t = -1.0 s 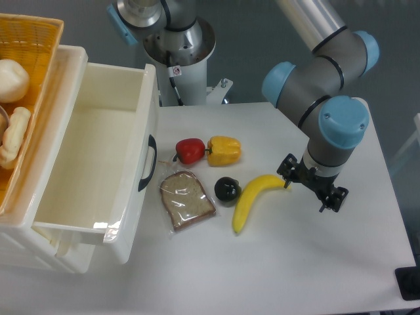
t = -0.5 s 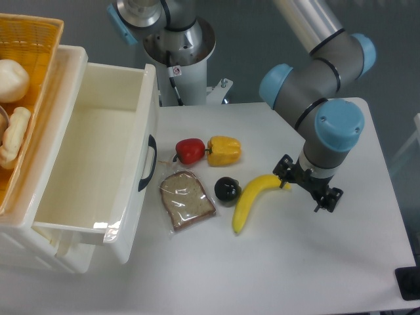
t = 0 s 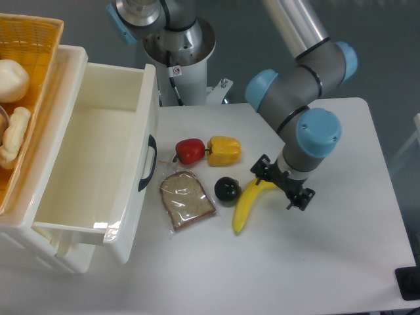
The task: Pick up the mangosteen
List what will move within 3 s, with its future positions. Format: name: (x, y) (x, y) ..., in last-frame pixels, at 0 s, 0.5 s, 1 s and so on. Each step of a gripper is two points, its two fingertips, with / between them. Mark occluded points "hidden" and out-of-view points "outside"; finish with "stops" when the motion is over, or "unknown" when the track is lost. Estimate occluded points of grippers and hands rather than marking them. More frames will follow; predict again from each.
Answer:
dark round mangosteen: (227, 190) (227, 190) (227, 190) (225, 188) (225, 187) (233, 190) (247, 192)
gripper: (289, 204)/(260, 182) (254, 198)/(227, 175) (238, 193)/(214, 170) (235, 195)/(212, 171) (234, 192)/(218, 175) (238, 191)/(231, 185) (258, 193)/(251, 188)

